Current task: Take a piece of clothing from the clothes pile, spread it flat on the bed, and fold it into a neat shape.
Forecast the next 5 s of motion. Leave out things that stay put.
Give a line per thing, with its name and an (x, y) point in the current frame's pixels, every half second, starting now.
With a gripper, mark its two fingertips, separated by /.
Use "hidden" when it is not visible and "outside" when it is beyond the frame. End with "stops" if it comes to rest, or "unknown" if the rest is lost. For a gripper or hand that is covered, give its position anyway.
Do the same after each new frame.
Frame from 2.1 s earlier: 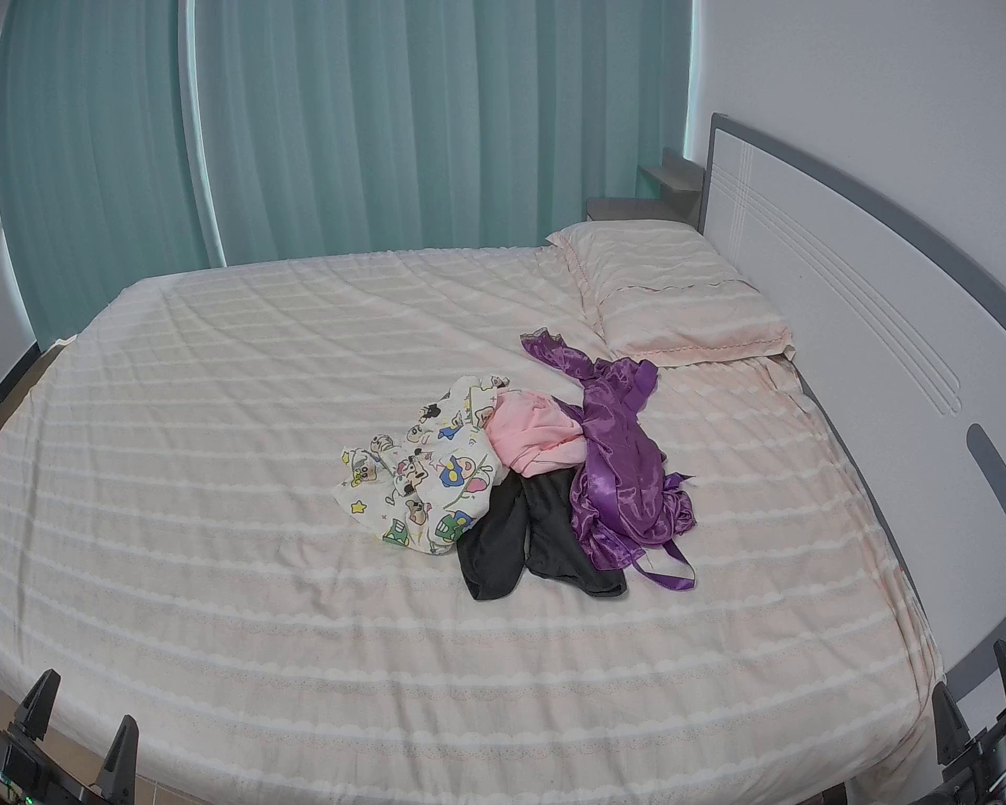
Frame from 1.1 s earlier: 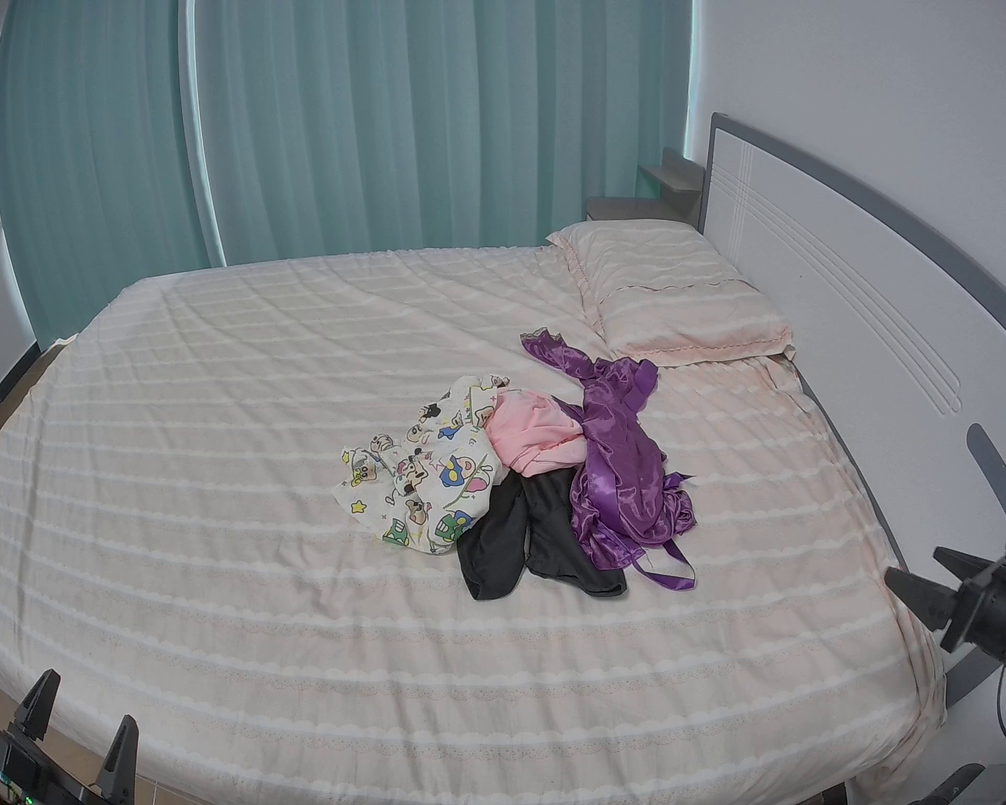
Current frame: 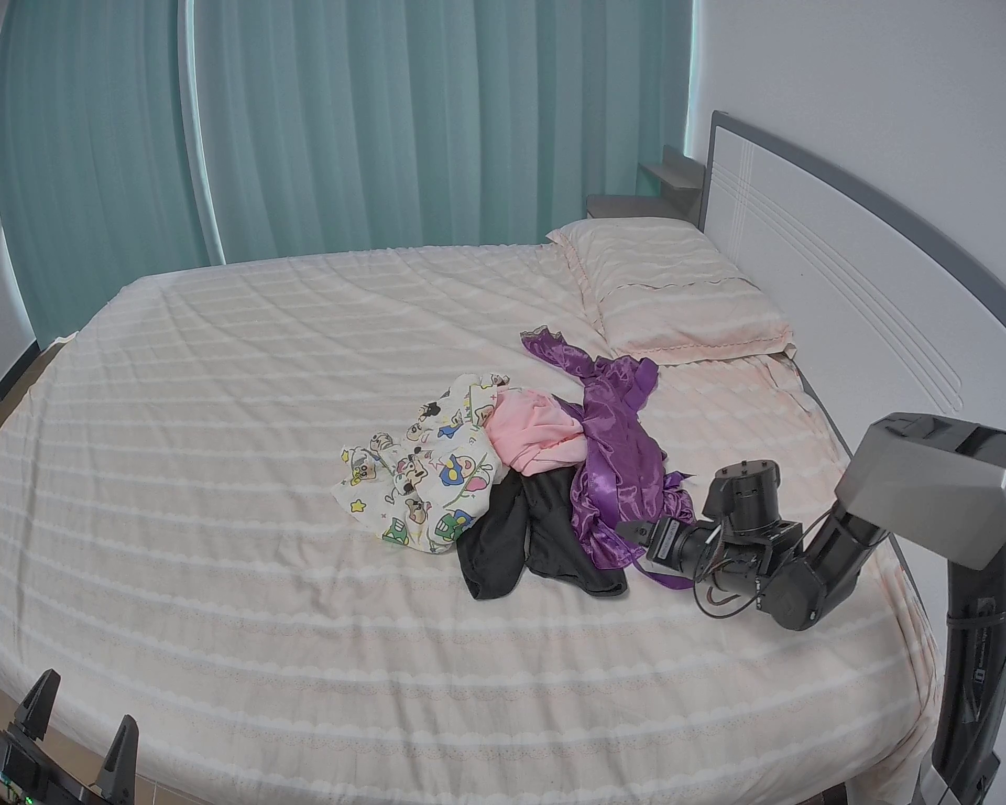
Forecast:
black T-shirt: (534, 528) (534, 528) (535, 529) (540, 534) (547, 542) (552, 550) (553, 553) (553, 553) (553, 553) (555, 556) (563, 563)
robot's right gripper: (621, 526)/(676, 550) (578, 547)/(635, 569) (575, 572)/(590, 576) (588, 586)/(591, 587) (628, 640)/(631, 641) (636, 668)/(639, 668) (592, 642)/(648, 643) (578, 618)/(635, 625) (576, 597)/(632, 605) (591, 610)/(595, 610) (612, 620)/(616, 621)

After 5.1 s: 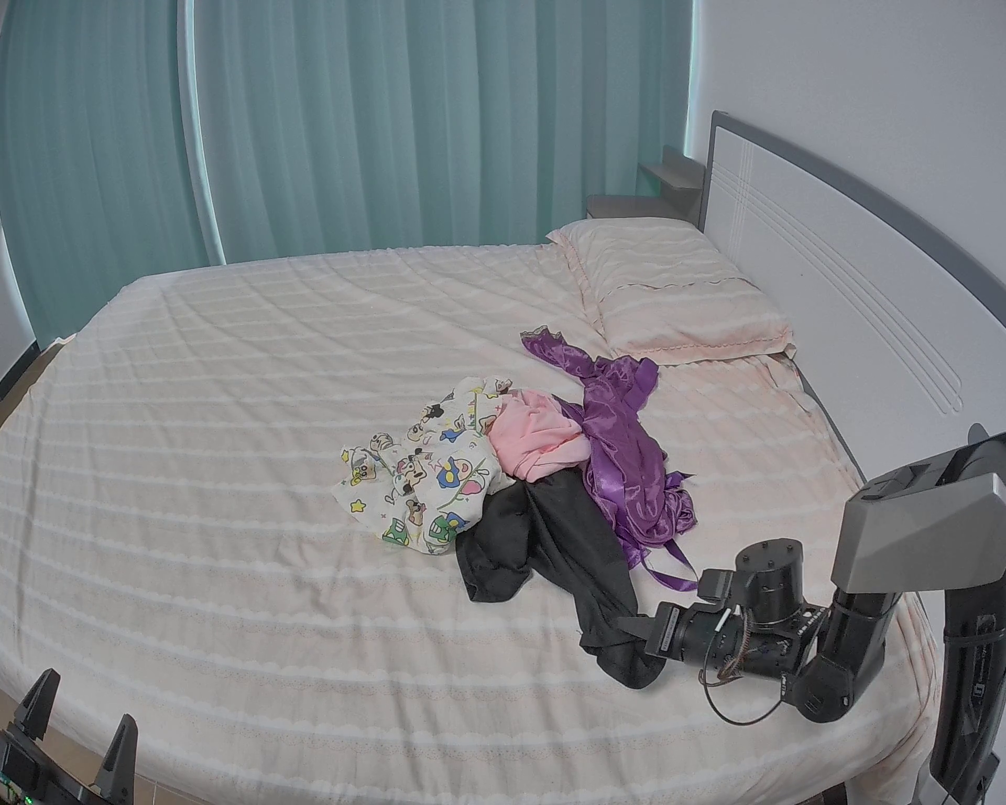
black T-shirt: (564, 564) (572, 578) (575, 588) (575, 594) (575, 594) (575, 594) (574, 599) (569, 600) (559, 603) (548, 606) (538, 608)
robot's left gripper: (55, 672)/(127, 716) (48, 623)/(105, 674) (189, 657)/(253, 707) (286, 660)/(353, 682) (363, 614)/(439, 604) (432, 589)/(504, 574) (456, 581)/(523, 566) (470, 591)/(474, 590) (434, 531)/(438, 529) (331, 445)/(335, 441) (335, 510)/(338, 507)
robot's right gripper: (619, 620)/(623, 621) (633, 645)/(636, 647) (637, 676)/(640, 677) (635, 690)/(638, 691) (635, 692)/(638, 693) (635, 692)/(639, 693) (630, 696)/(633, 697) (630, 694)/(633, 695) (643, 648)/(645, 650) (737, 446)/(736, 448) (705, 504)/(706, 506)

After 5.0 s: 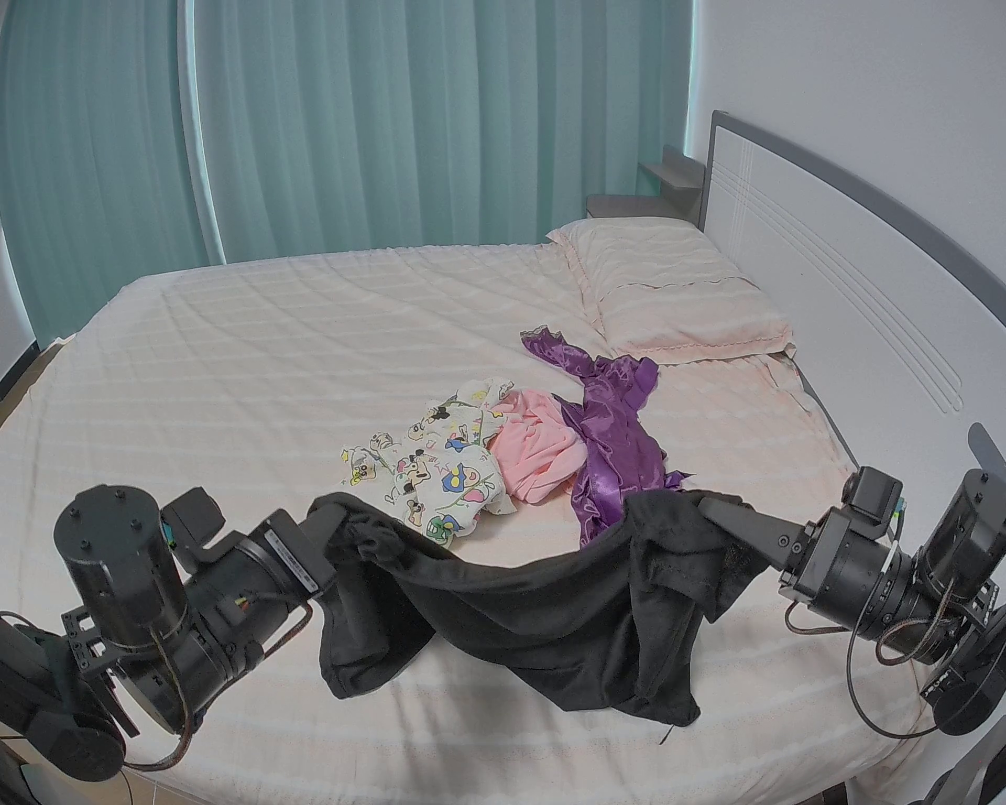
black T-shirt: (538, 608) (541, 607) (544, 591) (545, 586) (550, 587) (557, 592) (562, 599) (567, 604) (571, 610) (572, 614) (568, 603)
robot's left gripper: (335, 510)/(338, 507) (341, 546)/(345, 544) (339, 540)/(343, 537) (338, 538)/(342, 535) (337, 534)/(341, 531) (338, 531)/(341, 528) (339, 532)/(343, 528) (340, 532)/(343, 529) (344, 533)/(348, 530) stops
robot's right gripper: (705, 504)/(706, 506) (712, 525)/(713, 527) (717, 526)/(717, 527) (717, 525)/(718, 527) (719, 525)/(720, 526) (721, 524)/(722, 525) (722, 526)/(722, 527) (717, 534)/(717, 535) (721, 534)/(722, 534) (725, 533)/(725, 533) (730, 535)/(730, 536)

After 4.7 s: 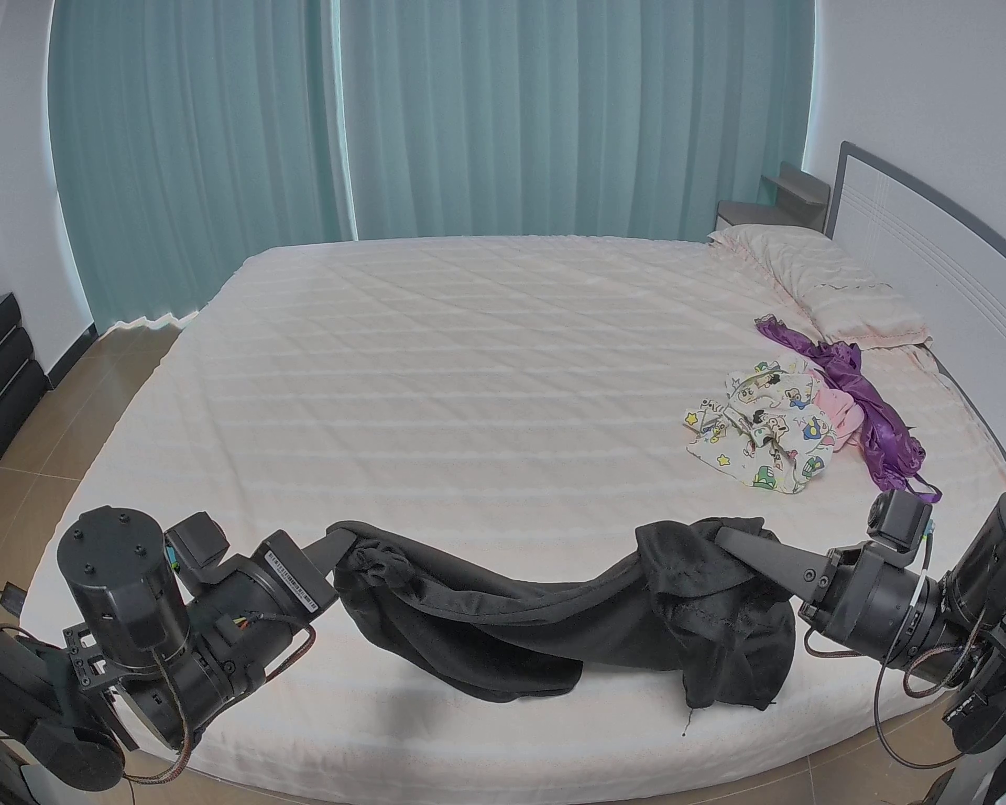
black T-shirt: (572, 616) (566, 594) (578, 566) (598, 541) (597, 535) (566, 561) (577, 569) (568, 584) (561, 602) (556, 623) (550, 645)
robot's left gripper: (346, 537)/(349, 534) (349, 536)/(353, 533) (321, 498)/(324, 495) (296, 469)/(299, 465) (337, 483)/(340, 479) (347, 478)/(350, 474) (341, 472)/(344, 468) (366, 474)/(370, 470) (368, 491)/(392, 466) (336, 521)/(382, 472) (299, 574)/(346, 524)
robot's right gripper: (724, 534)/(724, 535) (737, 533)/(737, 533) (870, 439)/(864, 439) (906, 244)/(903, 249) (833, 292)/(832, 296) (806, 352)/(806, 356) (782, 310)/(782, 314) (734, 306)/(735, 309) (683, 352)/(699, 383) (688, 429)/(727, 470) (688, 530)/(736, 559)

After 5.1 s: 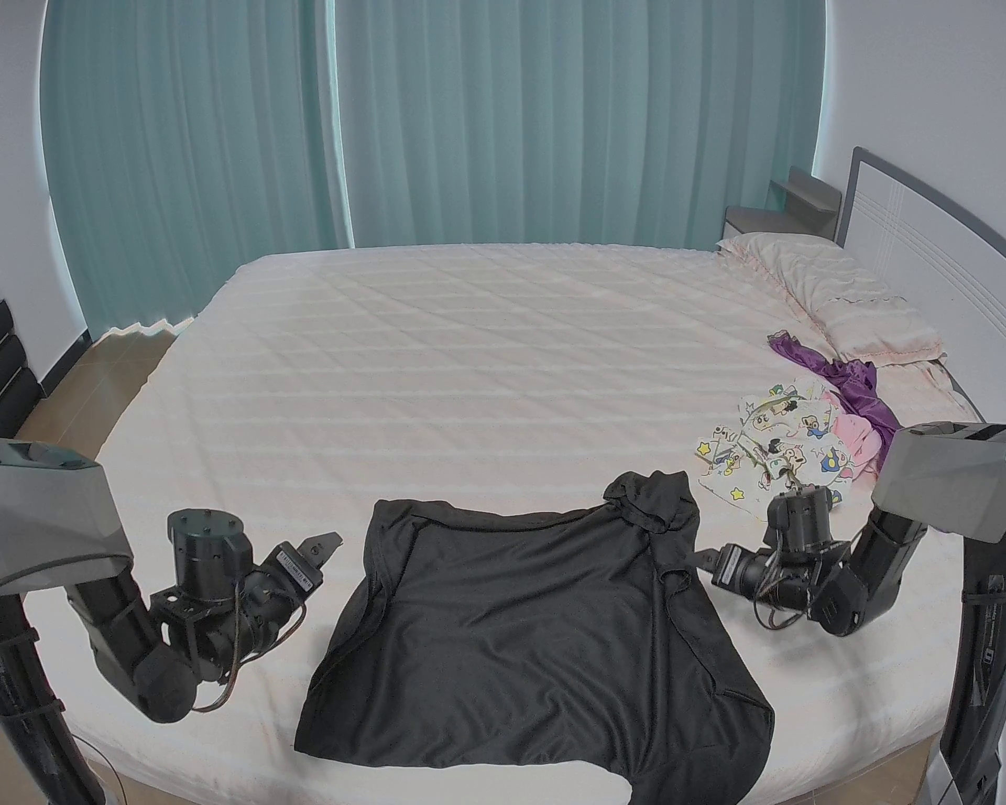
robot's left gripper: (291, 589)/(337, 539) (302, 650)/(347, 602) (292, 720)/(352, 693) (283, 739)/(349, 720) (304, 755)/(307, 754) (285, 770)/(289, 770) (301, 771)/(305, 770) (304, 768)/(308, 768) (304, 769)/(308, 769) (265, 760)/(336, 755) (287, 733)/(338, 692)
robot's right gripper: (690, 557)/(742, 580) (708, 624)/(767, 630) (713, 645)/(772, 648) (710, 652)/(771, 654) (708, 656)/(769, 656) (711, 666)/(772, 662) (713, 678)/(773, 669) (751, 668)/(755, 668) (796, 643)/(800, 642) (730, 658)/(791, 650) (707, 656)/(769, 647)

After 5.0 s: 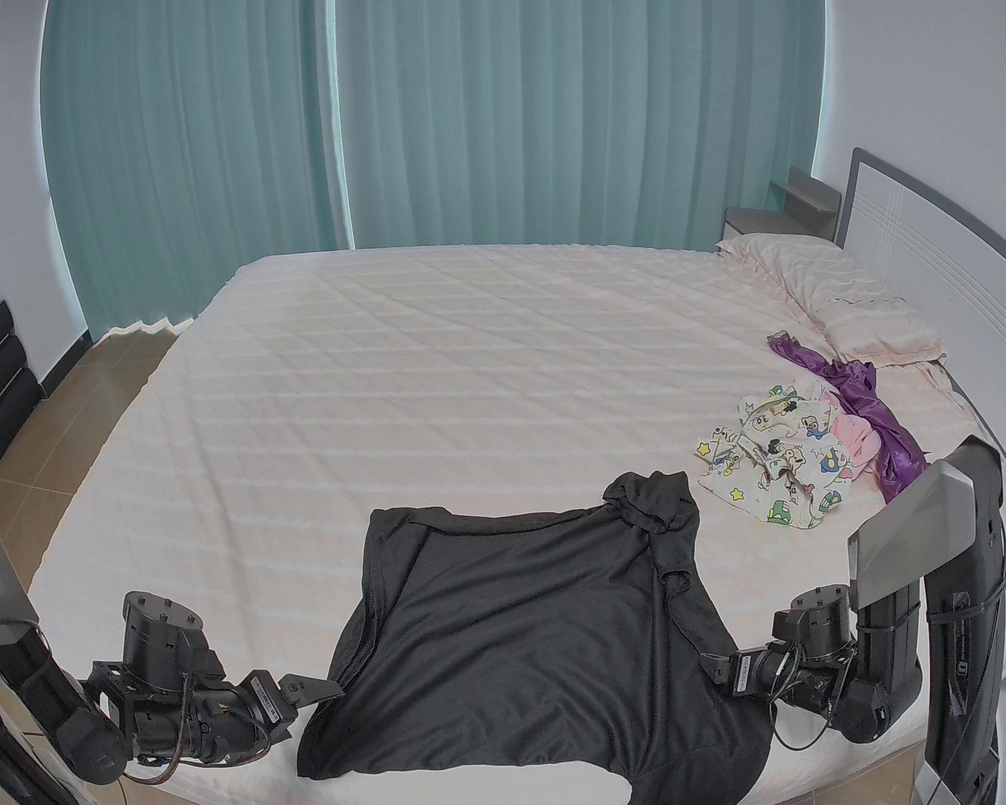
black T-shirt: (549, 648) (549, 648) (549, 648) (551, 648) (553, 648) (553, 648) (553, 648) (558, 645) (565, 643) stops
robot's left gripper: (287, 733)/(338, 692) (309, 744)/(352, 693) (312, 744)/(354, 693) (312, 749)/(355, 698) stops
robot's right gripper: (707, 656)/(769, 647) (709, 658)/(773, 645) (708, 663)/(772, 641) (754, 625)/(816, 615) (781, 600)/(835, 599) (720, 597)/(778, 579) (664, 603)/(722, 578) (701, 579)/(704, 578) (757, 549)/(760, 549) (770, 526)/(775, 526) (758, 510)/(808, 522)

